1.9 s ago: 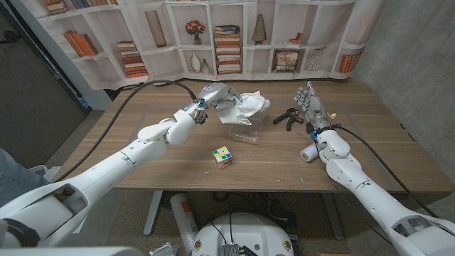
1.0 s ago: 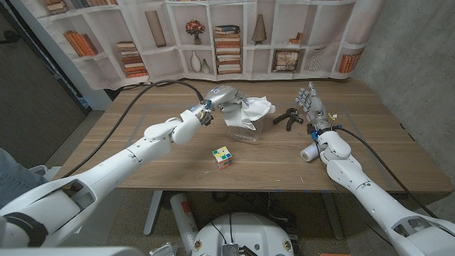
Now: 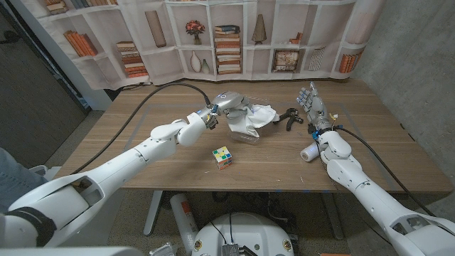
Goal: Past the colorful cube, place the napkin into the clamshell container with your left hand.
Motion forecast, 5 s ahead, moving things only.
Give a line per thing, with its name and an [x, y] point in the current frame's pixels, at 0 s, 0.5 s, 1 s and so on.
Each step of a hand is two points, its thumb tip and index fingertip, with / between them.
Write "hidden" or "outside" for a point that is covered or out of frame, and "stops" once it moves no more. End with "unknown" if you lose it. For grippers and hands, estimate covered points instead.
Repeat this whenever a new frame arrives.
left robot hand: [247, 113]/[252, 111] [248, 115]/[254, 113] [249, 117]/[254, 115] [248, 119]/[254, 117] [248, 123]/[254, 121] [249, 126]/[254, 123] stops

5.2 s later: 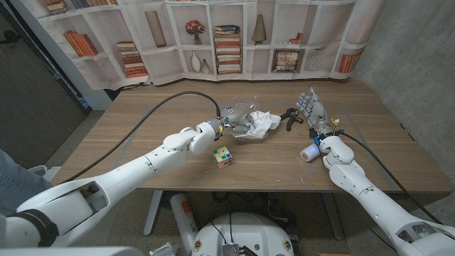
left robot hand: [250, 129]/[255, 126] [250, 128]/[255, 124] [251, 127]/[256, 123] [251, 126]/[256, 121] [252, 125]/[257, 119] [252, 124]/[257, 118] [253, 124]/[258, 117] [253, 122]/[259, 116] [254, 119]/[259, 113] [254, 116]/[259, 110] [253, 112]/[258, 107]

